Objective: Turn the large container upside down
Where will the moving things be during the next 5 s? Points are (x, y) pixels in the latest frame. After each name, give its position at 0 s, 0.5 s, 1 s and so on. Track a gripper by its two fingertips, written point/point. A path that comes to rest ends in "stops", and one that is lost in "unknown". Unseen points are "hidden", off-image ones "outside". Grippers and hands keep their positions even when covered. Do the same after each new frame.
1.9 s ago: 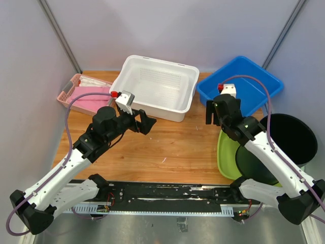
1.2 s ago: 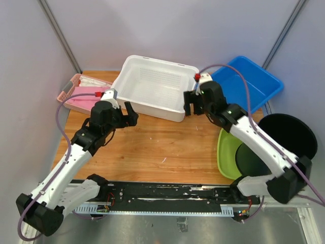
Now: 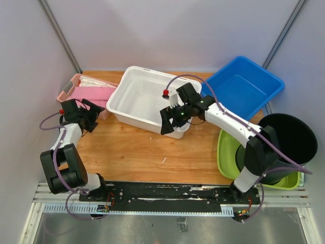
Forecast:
large white tub: (153, 102) (153, 102) (153, 102) (153, 102) (153, 102) (153, 102) (157, 92) stops
white perforated basket: (154, 99) (154, 99) (154, 99) (154, 99) (154, 99) (154, 99) (158, 88) (169, 78) (151, 65) (117, 87) (109, 117)
pink basket with cloths: (87, 95) (89, 87) (91, 83) stops
robot's left gripper: (98, 123)/(104, 108) (101, 101)/(106, 88) (99, 83)/(113, 72) (162, 106)/(177, 113) (169, 117)/(180, 125) (176, 121)/(185, 128) (178, 113)/(180, 114) (176, 91)/(178, 91) (147, 71)/(149, 71) (104, 98)/(105, 97) (104, 122)/(105, 121)
robot's right gripper: (161, 133)/(171, 127) (175, 137)/(186, 129) (186, 123)/(201, 121) (206, 111)/(224, 116) (234, 110)/(253, 118) (230, 114)/(249, 121) (227, 117)/(245, 123) (196, 120)/(212, 123) (202, 113)/(218, 116) (209, 112)/(226, 114) (194, 120)/(209, 120)

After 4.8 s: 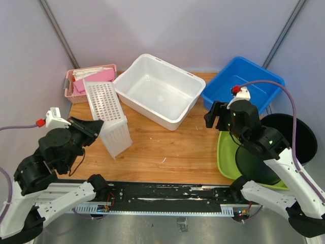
large white tub: (158, 91) (158, 91) (158, 87) stops
white perforated basket: (108, 118) (111, 116) (117, 120) (125, 132) (128, 138) (128, 138) (122, 136) (110, 132) (96, 131) (83, 132) (80, 132)
robot's left gripper: (101, 121)/(102, 119) (101, 127)/(101, 126) (103, 130)/(103, 129) (110, 159)/(116, 142) (113, 155)/(127, 141) (155, 127)/(172, 128) (156, 124)/(171, 125) (127, 120)/(142, 116) (114, 127)/(129, 122) (102, 127)/(116, 119) (99, 113)/(115, 104)
robot's right gripper: (206, 115)/(222, 116) (167, 139)/(179, 135) (169, 119)/(177, 118) (167, 116)/(181, 115) (171, 121)/(185, 121) (198, 123)/(213, 125) (214, 125)/(230, 128) (210, 125)/(226, 128) (189, 124)/(203, 120) (162, 108)/(172, 97) (161, 113)/(163, 109)

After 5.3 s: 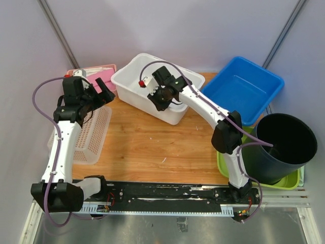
large white tub: (157, 88) (146, 71) (147, 96) (161, 109) (164, 116) (148, 121) (148, 122) (141, 127) (132, 133) stops
robot's left gripper: (99, 103)/(114, 95) (95, 87)/(111, 79) (91, 79)/(108, 71) (96, 81)/(112, 73) (103, 85)/(117, 77) (109, 97)/(123, 89) (117, 112)/(131, 106) (114, 124)/(128, 118) (109, 117)/(124, 110) (111, 115)/(126, 107) (136, 94)/(153, 91)
robot's right gripper: (158, 109)/(159, 107) (156, 85)/(158, 84) (153, 94)/(154, 95) (173, 106)/(173, 108) (183, 116)/(186, 122) (192, 133)/(202, 139) (182, 111)/(190, 117) (168, 108)/(173, 112) (156, 117)/(161, 120) (154, 115)/(161, 119) (192, 103)/(204, 104)

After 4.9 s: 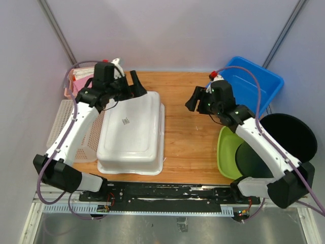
blue tub: (242, 91) (242, 91) (241, 90) (239, 87) (207, 78) (188, 77) (204, 84) (210, 91) (207, 94) (207, 97) (207, 97)
robot's left gripper: (130, 96)/(146, 91) (151, 92)/(167, 93) (152, 92)/(168, 93) (153, 93)/(168, 95) (148, 91)/(164, 93) (139, 84)/(156, 86) (145, 87)/(162, 89) (158, 96)/(173, 97) (166, 102)/(181, 104) (182, 118)/(196, 120) (188, 121)/(202, 120)
robot's right gripper: (186, 104)/(198, 106) (204, 86)/(219, 86) (200, 87)/(214, 87) (202, 94)/(204, 94) (197, 75)/(199, 76) (198, 77)/(199, 78) (223, 97)/(226, 103) (228, 108)/(238, 118) (229, 102)/(241, 110) (223, 94)/(237, 98) (224, 81)/(236, 83)

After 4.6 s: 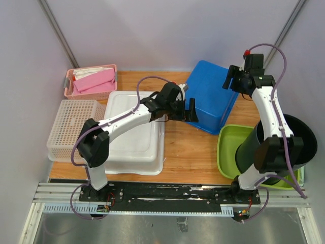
large white tub: (131, 133) (131, 133) (131, 133) (131, 133) (131, 133) (131, 133) (131, 136) (130, 139) stops
blue tub: (207, 97) (207, 97) (209, 97) (212, 96) (202, 88) (199, 86) (199, 86) (197, 86) (181, 83) (174, 83) (164, 82)
robot's left gripper: (183, 120)/(198, 121) (190, 119)/(204, 118) (191, 105)/(205, 102) (181, 91)/(195, 87) (174, 74)/(190, 72) (157, 79)/(173, 77) (148, 89)/(163, 89) (146, 94)/(162, 94) (143, 83)/(159, 82) (142, 80)/(158, 78) (139, 74)/(156, 71)
robot's right gripper: (224, 87)/(237, 90) (225, 87)/(236, 89) (232, 98)/(240, 100) (217, 104)/(225, 107) (187, 98)/(193, 102) (203, 83)/(214, 87) (230, 77)/(243, 83) (224, 81)/(234, 86) (205, 82)/(214, 86) (199, 80)/(208, 84) (190, 75)/(198, 79)

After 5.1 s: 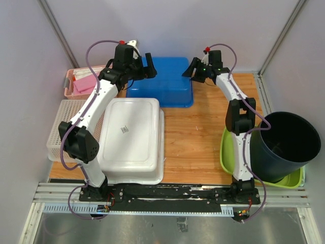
blue tub: (160, 82) (151, 83) stops
dark round bucket: (280, 146) (280, 146) (280, 146) (280, 146) (280, 146) (280, 146) (280, 146) (280, 136) (280, 117) (242, 92) (224, 81)
robot's left gripper: (139, 75)/(156, 72) (139, 77)/(156, 74) (148, 77)/(166, 76) (160, 92)/(176, 93) (161, 97)/(177, 99) (161, 97)/(178, 99) (161, 98)/(178, 100) (161, 98)/(178, 100) (161, 97)/(177, 99) (162, 96)/(178, 96) (159, 96)/(174, 96)
robot's right gripper: (183, 76)/(190, 79) (173, 77)/(181, 81) (216, 59)/(233, 62) (254, 117)/(276, 122) (250, 136)/(272, 138) (246, 136)/(267, 138) (245, 135)/(265, 138) (251, 136)/(255, 136) (267, 112)/(268, 112) (236, 74)/(237, 74) (224, 68)/(224, 68)

